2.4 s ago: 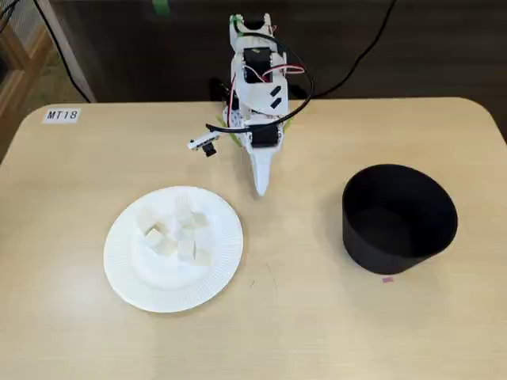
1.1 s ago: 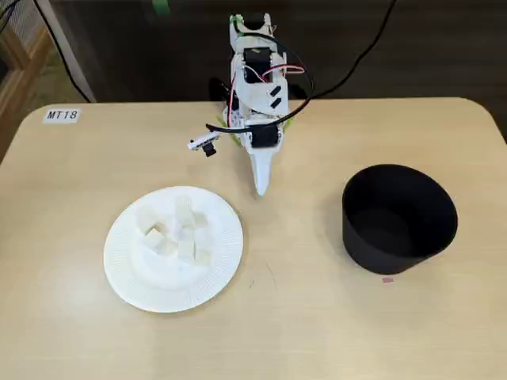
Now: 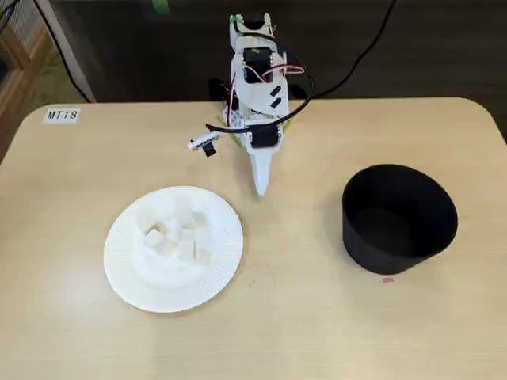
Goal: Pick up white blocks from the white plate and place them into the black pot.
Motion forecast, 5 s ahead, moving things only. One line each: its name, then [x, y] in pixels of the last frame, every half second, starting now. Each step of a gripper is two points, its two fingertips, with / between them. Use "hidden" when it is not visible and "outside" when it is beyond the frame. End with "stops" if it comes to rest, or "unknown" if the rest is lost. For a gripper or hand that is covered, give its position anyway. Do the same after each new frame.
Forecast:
white robot gripper: [261, 196]/[261, 192] [261, 196]/[261, 192] [261, 196]/[261, 192] [261, 196]/[261, 192] [258, 197]/[258, 194] [227, 200]/[234, 194] [180, 203]/[198, 192] [140, 210]/[169, 193] [132, 228]/[165, 209] [167, 224]/[183, 208] [329, 177]/[323, 165]

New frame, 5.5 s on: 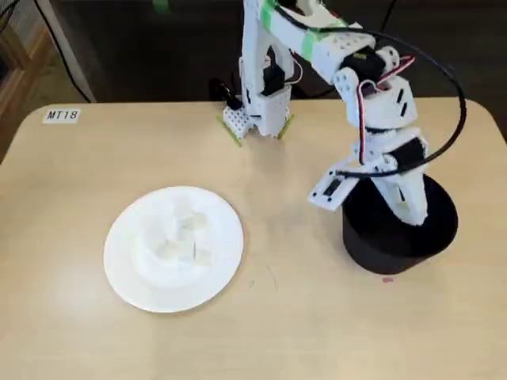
white block: [406, 210] [397, 211] [388, 212] [379, 213] stops
white block: [155, 240] [155, 240] [155, 240] [155, 240] [273, 207] [391, 175] [396, 214] [390, 237] [389, 241] stops
white robot gripper: [419, 224]/[404, 219] [326, 233]/[326, 225] [233, 241]/[249, 230] [139, 250]/[171, 235] [271, 218]/[280, 208] [402, 186]/[389, 181] [361, 218]/[350, 211] [236, 216]/[237, 203] [199, 240]/[204, 217] [184, 270]/[190, 235] [181, 260]/[185, 241]

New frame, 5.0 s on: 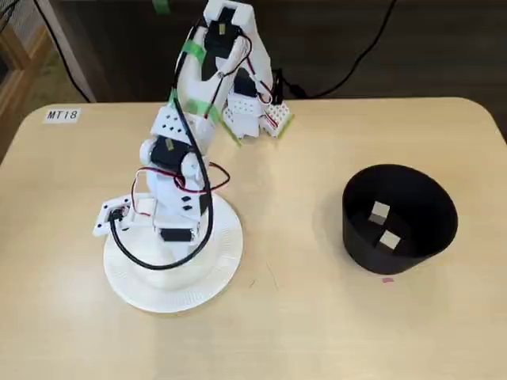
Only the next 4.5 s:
white block: [389, 241] [389, 241] [390, 245] [396, 246] [403, 248] [403, 248] [403, 248] [403, 248] [407, 243] [410, 238]
white block: [185, 249] [376, 167] [385, 239] [391, 231] [398, 223] stops
white block: hidden [184, 210] [184, 210] [184, 210] [184, 210] [184, 210] [183, 212] hidden hidden [372, 237]
white robot gripper: [181, 260]/[185, 241] [387, 180]/[374, 173] [403, 230]/[372, 221] [288, 220]/[286, 215] [172, 211]/[199, 209] [163, 226]/[200, 208] [172, 224]/[194, 211] [247, 215]/[248, 199] [337, 197]/[324, 193] [409, 183]/[384, 189]

